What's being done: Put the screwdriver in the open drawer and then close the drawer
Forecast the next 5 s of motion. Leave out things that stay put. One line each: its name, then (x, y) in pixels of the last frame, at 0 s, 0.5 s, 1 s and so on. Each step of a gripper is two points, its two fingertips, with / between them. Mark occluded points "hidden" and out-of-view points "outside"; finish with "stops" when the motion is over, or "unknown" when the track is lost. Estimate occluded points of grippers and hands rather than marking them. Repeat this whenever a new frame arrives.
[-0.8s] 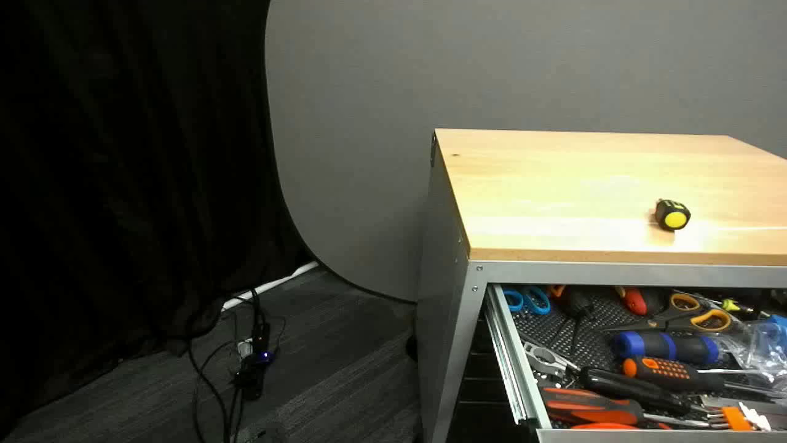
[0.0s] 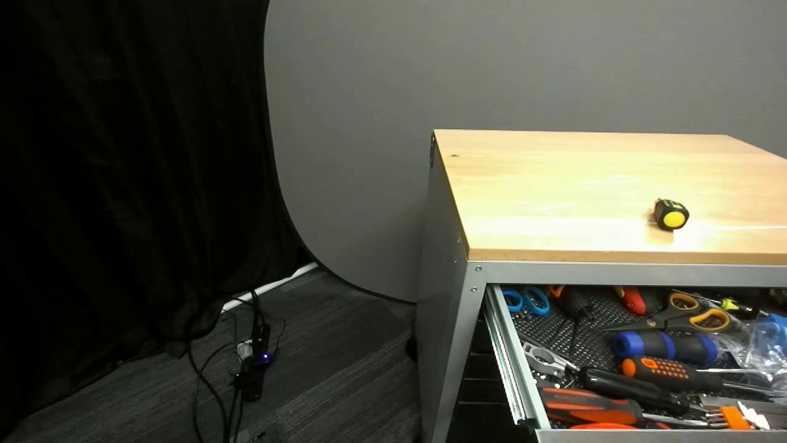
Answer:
stubby black and yellow screwdriver: (674, 215) (674, 215) (674, 215) (674, 215) (674, 215) (674, 215) (674, 215) (674, 215) (667, 214) (694, 225) (773, 292)
gripper: outside outside outside outside/(715, 247) (757, 228)/(679, 200) (747, 187)/(673, 163) (696, 216)/(628, 194) (687, 222)/(626, 205) (676, 215)/(648, 208) (707, 224)/(675, 220) (785, 287)/(749, 284)

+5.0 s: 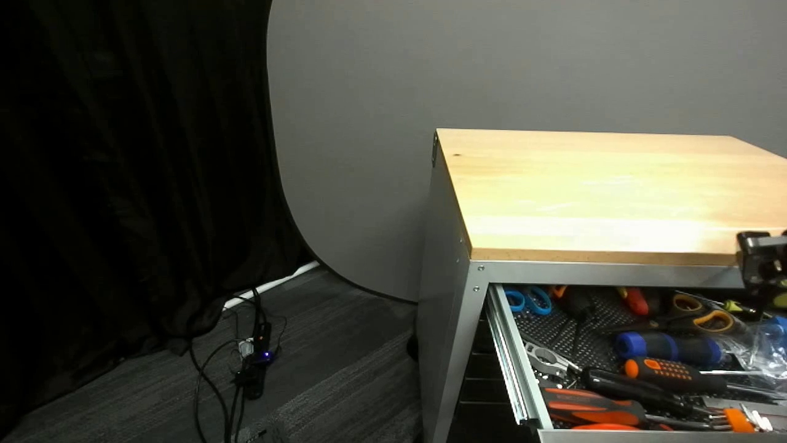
stubby black and yellow screwdriver: (773, 292) (764, 362) (761, 378) (758, 379) (751, 371) (739, 358) (716, 334) (688, 307) (674, 295) hidden hidden
metal tool drawer: (670, 362) (670, 362) (670, 362) (670, 361) (666, 356) (660, 347) (652, 335) (644, 322) (640, 315) stops
gripper: (785, 287)/(749, 284) outside/(770, 355) outside outside outside outside outside (764, 364)/(760, 363) (711, 336)/(706, 334) (687, 321)/(683, 320) (734, 336)/(699, 330)

